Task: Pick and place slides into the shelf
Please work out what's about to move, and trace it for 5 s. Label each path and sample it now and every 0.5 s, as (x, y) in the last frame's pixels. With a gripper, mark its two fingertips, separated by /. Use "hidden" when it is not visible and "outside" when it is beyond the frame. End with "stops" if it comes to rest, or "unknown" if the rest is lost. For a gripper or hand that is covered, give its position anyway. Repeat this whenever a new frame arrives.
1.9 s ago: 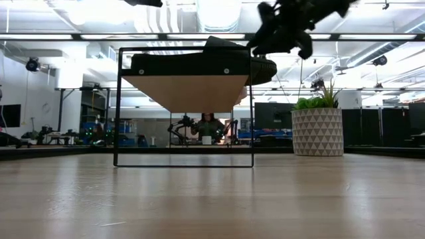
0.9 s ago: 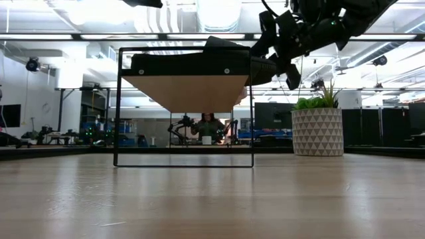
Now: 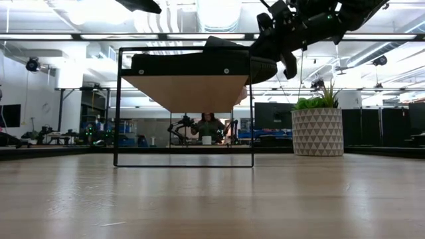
robot's left gripper: (159, 12)/(158, 10) (159, 13)/(158, 11) (159, 13)/(157, 11) (158, 15)/(157, 13) (158, 16)/(157, 14) (158, 16)/(157, 14) (163, 13)/(162, 11) (136, 12)/(136, 12) (118, 35)/(118, 35) (105, 57)/(105, 57) (105, 61)/(105, 61)
robot's right gripper: (239, 58)/(239, 58) (239, 62)/(237, 57) (250, 50)/(245, 46) (251, 58)/(249, 58) (256, 71)/(255, 71) (250, 65)/(249, 65) (251, 25)/(251, 25) (269, 36)/(269, 36) (267, 45)/(267, 45) (272, 56)/(272, 57) (308, 56)/(307, 57)

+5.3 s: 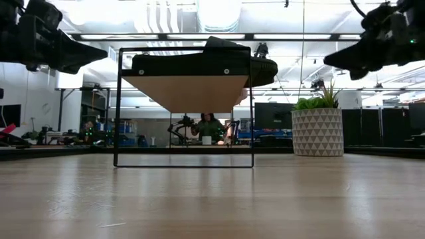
robot's left gripper: (105, 58)/(105, 58) (103, 62)/(103, 62) (98, 56)/(98, 56) (96, 57)/(96, 57) (96, 63)/(96, 63) stops
robot's right gripper: (323, 60)/(323, 60) (332, 69)/(331, 70) (333, 67)/(333, 67) stops

